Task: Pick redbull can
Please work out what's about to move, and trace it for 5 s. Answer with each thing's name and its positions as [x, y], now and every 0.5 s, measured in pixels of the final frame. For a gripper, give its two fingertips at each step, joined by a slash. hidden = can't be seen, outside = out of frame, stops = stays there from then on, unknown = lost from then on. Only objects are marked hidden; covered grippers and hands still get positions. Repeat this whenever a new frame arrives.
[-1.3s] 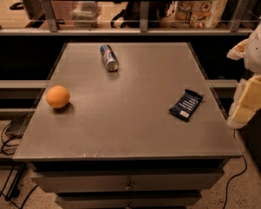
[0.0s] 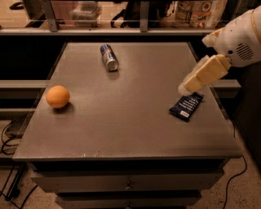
robot gripper: [183, 92]/[182, 86] [166, 85]/[166, 79] [150, 82]/[150, 76] [134, 80]/[134, 76] [113, 80]/[114, 75] [103, 75]/[104, 71] [106, 78]/[106, 73] [100, 77]/[101, 73] [97, 76]/[98, 72] [95, 75]/[96, 71] [92, 74]/[94, 69]

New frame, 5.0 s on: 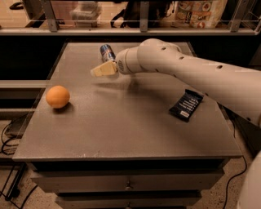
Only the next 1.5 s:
blue and silver Red Bull can: [109, 58] [108, 58] [105, 56] [102, 55]
robot gripper: [92, 74]/[94, 69] [96, 69]/[107, 63] [98, 64]/[109, 57] [98, 61]/[107, 53]

